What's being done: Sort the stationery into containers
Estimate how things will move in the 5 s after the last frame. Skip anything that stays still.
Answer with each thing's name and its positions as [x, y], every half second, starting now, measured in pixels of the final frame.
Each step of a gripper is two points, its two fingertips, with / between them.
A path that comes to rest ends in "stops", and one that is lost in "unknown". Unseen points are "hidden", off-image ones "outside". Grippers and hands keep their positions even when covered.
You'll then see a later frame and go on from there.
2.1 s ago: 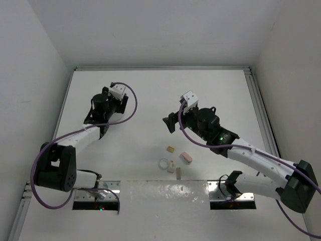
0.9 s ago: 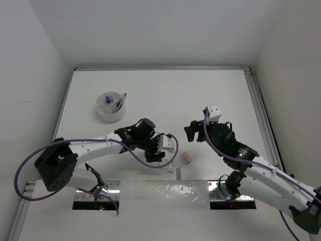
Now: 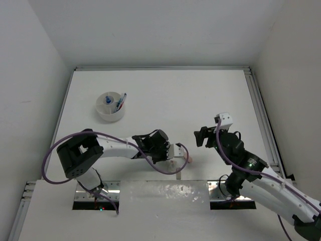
robot's left gripper: [165, 159]/[165, 160] [151, 120]/[152, 122] [92, 98]/[94, 99] [96, 96]/[97, 97] [104, 104]/[105, 106] [105, 103]/[106, 105] [103, 100]/[105, 105] [102, 98]/[105, 105] [99, 97]/[102, 103] [99, 96]/[102, 103] [97, 92]/[103, 106]
robot's right gripper: [195, 132]/[210, 128] [194, 129]/[209, 125] [183, 123]/[198, 117] [187, 117]/[202, 113] [189, 115]/[203, 112] [188, 113]/[201, 111] [188, 113]/[201, 111] [189, 113]/[202, 111] [190, 112]/[203, 110] stops

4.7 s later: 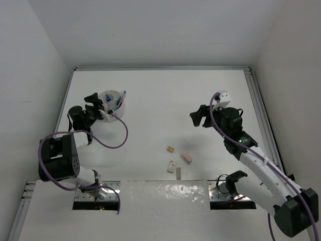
robot's left gripper: [98, 93]/[103, 105] [97, 92]/[104, 107] [100, 91]/[104, 107] [102, 92]/[104, 110] [102, 96]/[104, 115] [100, 90]/[102, 92] [92, 94]/[97, 95] [98, 91]/[102, 93] [100, 87]/[103, 88] [105, 88]/[114, 94] [115, 95]/[124, 110]
robot's right gripper: [191, 113]/[205, 111] [192, 114]/[205, 112] [193, 113]/[206, 111] [194, 113]/[207, 111] [193, 114]/[206, 111] [193, 122]/[201, 120] [184, 137]/[191, 135] [180, 137]/[188, 134] [181, 141]/[191, 136] [185, 162]/[191, 157] [189, 158]/[192, 156]

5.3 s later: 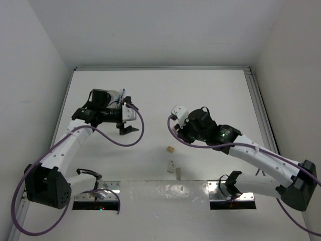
pink eraser: [176, 129] [152, 124] [150, 121] [146, 118] [117, 99] [93, 85] [98, 92] hidden hidden hidden [101, 108]
robot's left gripper: [139, 110]/[139, 130] [150, 116]/[148, 134] [151, 119]/[150, 127] [149, 119]/[149, 126] [109, 100]/[114, 104] [87, 89]/[93, 90] [93, 92]/[98, 93] [95, 97]/[100, 98] [95, 102]/[100, 103] [95, 107]/[100, 108] [95, 107]/[102, 108]
robot's right gripper: [179, 135]/[181, 132] [156, 129]/[157, 125] [153, 126]/[155, 123] [150, 131]/[158, 115] [157, 123]/[170, 107] [163, 121]/[177, 108] [165, 122]/[178, 110] [166, 122]/[180, 110] [168, 123]/[183, 112] stops

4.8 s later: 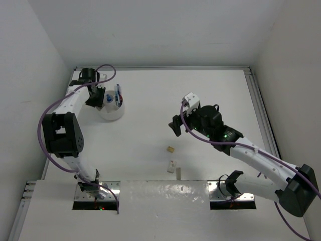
pink eraser: [100, 107] [103, 109] [108, 111] [111, 110] stops
robot's left gripper: [96, 107]/[101, 107] [93, 103]/[102, 104] [97, 93]/[101, 93] [148, 112]/[152, 121] [169, 141]/[175, 148] [169, 154]/[178, 164] [171, 160]/[177, 166] [170, 164]/[172, 166] [167, 145]/[170, 149] [123, 96]/[129, 98] [118, 94]/[122, 96]
robot's right gripper: [170, 123]/[184, 112] [170, 124]/[184, 113] [171, 125]/[185, 115] [185, 129]/[202, 125] [198, 136]/[214, 138] [204, 143]/[220, 146] [206, 145]/[222, 148] [206, 144]/[223, 147] [202, 142]/[219, 142] [178, 114]/[195, 110] [173, 108]/[188, 102]

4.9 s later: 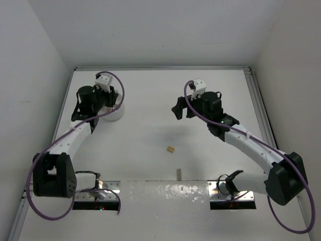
robot's left gripper: [114, 92]/[118, 94] [117, 92]/[121, 95] [118, 96]/[122, 100] [119, 100]/[122, 104] [118, 101]/[122, 105] [116, 93]/[125, 102] [124, 93]/[126, 95] [124, 94]/[126, 96] [122, 99]/[124, 101] [120, 101]/[121, 103] [117, 97]/[124, 104]
robot's right gripper: [173, 108]/[188, 102] [172, 104]/[187, 99] [173, 105]/[187, 100] [175, 104]/[190, 99] [176, 104]/[191, 99] [174, 106]/[189, 100] [174, 108]/[189, 103] [176, 109]/[191, 104] [177, 110]/[192, 104] stops

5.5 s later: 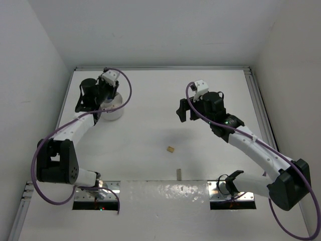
robot's left gripper: [114, 82]/[118, 84] [86, 84]/[91, 84] [88, 92]/[92, 92] [150, 109]/[153, 121] [170, 139]/[167, 152] [172, 145]/[169, 157] [171, 145]/[170, 148] [106, 69]/[110, 70] [94, 91]/[97, 91] [99, 100]/[102, 100] [96, 95]/[104, 97]
robot's right gripper: [177, 111]/[193, 105] [177, 111]/[192, 105] [179, 115]/[194, 109] [189, 126]/[205, 123] [196, 130]/[212, 129] [199, 134]/[215, 133] [200, 133]/[216, 132] [188, 128]/[203, 126] [182, 121]/[197, 118] stops

